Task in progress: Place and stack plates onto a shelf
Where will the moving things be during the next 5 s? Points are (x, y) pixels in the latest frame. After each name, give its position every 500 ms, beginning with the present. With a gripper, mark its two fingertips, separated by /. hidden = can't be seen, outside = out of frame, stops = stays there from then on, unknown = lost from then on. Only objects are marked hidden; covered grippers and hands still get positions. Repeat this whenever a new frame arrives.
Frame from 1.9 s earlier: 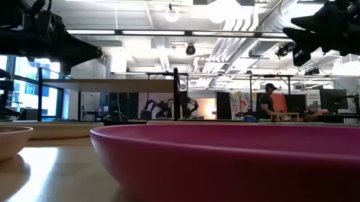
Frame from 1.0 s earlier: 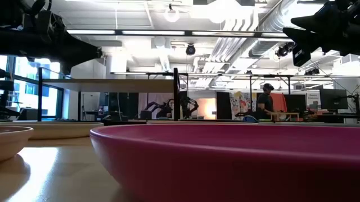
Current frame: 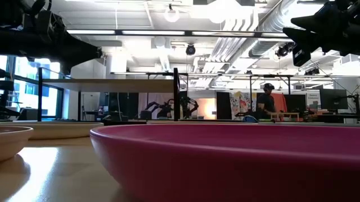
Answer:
robot's left gripper: (99, 55)/(98, 50) (99, 55)/(98, 50) (99, 55)/(98, 50) (99, 53)/(98, 48) (99, 51)/(98, 46) (99, 52)/(98, 45) (97, 40)/(97, 33) outside outside outside outside
robot's right gripper: (290, 22)/(284, 30) (290, 22)/(284, 30) (290, 22)/(284, 30) (290, 22)/(284, 30) (290, 21)/(284, 29) (291, 16)/(285, 25) (286, 10)/(281, 19) outside outside outside (232, 12)/(231, 15)

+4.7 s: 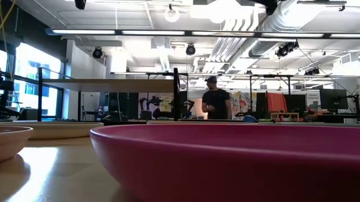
dark green plate: hidden hidden hidden hidden hidden hidden hidden hidden hidden (217, 117) (219, 101)
robot's left gripper: outside outside (123, 2)/outside (129, 15)/(130, 7) (133, 25)/(135, 18) (134, 28)/(136, 21) (134, 28)/(136, 21) (134, 28)/(136, 21) (134, 28)/(136, 21) (133, 30)/(135, 23) (131, 35)/(132, 29)
robot's right gripper: outside (233, 32)/(231, 33) (227, 77)/(224, 77) (231, 116)/(227, 115) (228, 123)/(225, 121) (226, 121)/(223, 119) (227, 126)/(224, 124) (227, 128)/(226, 127) (227, 127)/(227, 127) (221, 114)/(221, 114) (222, 94)/(222, 94)

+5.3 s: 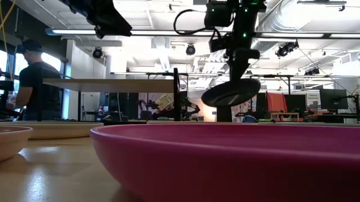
dark green plate: (231, 93) (233, 69) (213, 39) (179, 29) (150, 44) (142, 60) (144, 66) (146, 69) (148, 73) stops
robot's left gripper: (131, 35)/(131, 30) (131, 36)/(131, 34) (128, 39)/(130, 38) (119, 23)/(121, 20) (109, 10)/(111, 6) (108, 12)/(110, 8) (107, 13)/(109, 9) (107, 13)/(109, 9) (108, 14)/(110, 10) (107, 14)/(110, 10) (102, 28)/(103, 23)
robot's right gripper: (233, 86)/(233, 86) (231, 59)/(231, 59) (207, 27)/(207, 27) (172, 15)/(172, 15) (146, 36)/(146, 36) (142, 53)/(142, 53) (151, 66)/(151, 66) (154, 69)/(154, 69) (156, 71)/(155, 70) (156, 63)/(156, 62) (173, 32)/(172, 33)

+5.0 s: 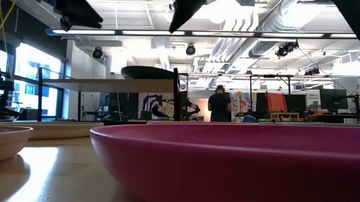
light pink plate: (203, 131) (203, 131) (203, 131) (203, 131) (203, 131) (203, 131) (203, 131) (203, 129) (204, 120) (205, 56) (183, 8)
magenta plate: (247, 163) (247, 163) (247, 163) (247, 163) (247, 163) (247, 163) (247, 163) (246, 163) (241, 165) stops
robot's left gripper: (102, 28)/(103, 23) (103, 42)/(104, 35) (115, 54)/(118, 46) (128, 72)/(133, 65) (144, 93)/(150, 87) (145, 116)/(152, 111) (150, 130)/(157, 124) (154, 133)/(160, 129) (160, 127)/(160, 127) (168, 80)/(168, 80) (156, 24)/(156, 24)
robot's right gripper: (173, 32)/(172, 33) (207, 25)/(207, 28) (212, 17)/(212, 20) (217, 4)/(217, 7) outside outside outside outside outside outside outside

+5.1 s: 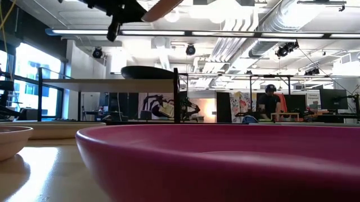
light pink plate: (178, 0) (164, 21) (150, 43) (151, 59) (146, 68) (145, 68) stops
robot's left gripper: (152, 20)/(152, 20) (134, 21)/(134, 21) (130, 43)/(130, 43) (131, 58)/(131, 58) (127, 66)/(127, 66) (125, 66)/(125, 66) (126, 66)/(127, 65) (125, 66)/(129, 63) (127, 63)/(130, 61) (125, 66)/(128, 64) (122, 74)/(125, 72)

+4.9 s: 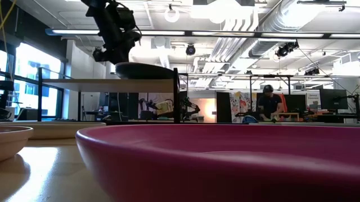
dark green plate: (145, 72) (138, 72) stops
robot's left gripper: (124, 73)/(127, 71) (118, 75)/(121, 74) (110, 65)/(112, 64) (106, 72)/(109, 71) (108, 72)/(111, 71) (103, 57)/(106, 56) (86, 42)/(89, 41) (74, 40)/(77, 38) (72, 43)/(75, 41) stops
robot's right gripper: outside outside outside outside outside outside/(219, 1) (240, 39)/(240, 41) (271, 71)/(273, 72) (281, 94)/(287, 95) (289, 120)/(301, 122) (297, 138)/(306, 138)

